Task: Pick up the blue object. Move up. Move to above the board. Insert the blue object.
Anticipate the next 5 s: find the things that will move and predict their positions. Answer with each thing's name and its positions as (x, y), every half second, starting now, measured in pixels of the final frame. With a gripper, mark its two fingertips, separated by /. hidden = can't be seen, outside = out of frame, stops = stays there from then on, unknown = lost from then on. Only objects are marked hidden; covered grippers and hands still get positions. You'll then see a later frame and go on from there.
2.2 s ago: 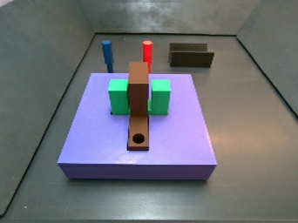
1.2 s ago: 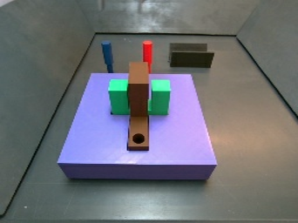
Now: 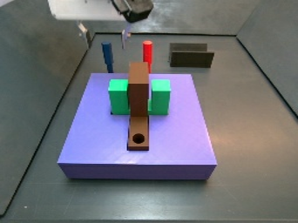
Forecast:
blue hexagonal peg: (108, 57) (108, 57) (108, 57) (108, 50) (108, 43) (107, 30) (103, 3) hidden hidden (147, 4) (144, 33)
gripper: (123, 47)/(90, 47) (117, 53)/(96, 53) (114, 52)/(99, 52) (115, 52)/(100, 52) (117, 48)/(102, 48) (114, 25)/(98, 26) outside outside outside outside (161, 1)/(124, 0)

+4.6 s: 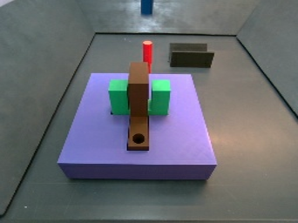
blue hexagonal peg: (147, 4) (143, 41) (141, 73) (142, 98) (140, 106) (136, 110) (133, 113) (136, 121) (138, 127) (139, 126) (140, 124)
gripper: outside (159, 15)/(122, 15) (155, 71)/(122, 70) (157, 97)/(126, 95) (156, 104)/(127, 102) (155, 105)/(125, 103) (146, 108)/(117, 106) (148, 115)/(120, 112) (151, 124)/(124, 121) (151, 123)/(124, 121) (153, 120)/(127, 116)

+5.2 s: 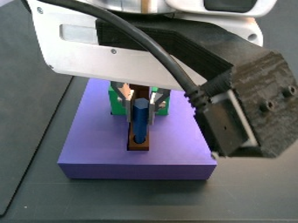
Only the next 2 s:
gripper: (154, 120)/(128, 116) (154, 125)/(128, 119) (155, 125)/(129, 118) (149, 126)/(123, 118) (148, 123)/(121, 116)

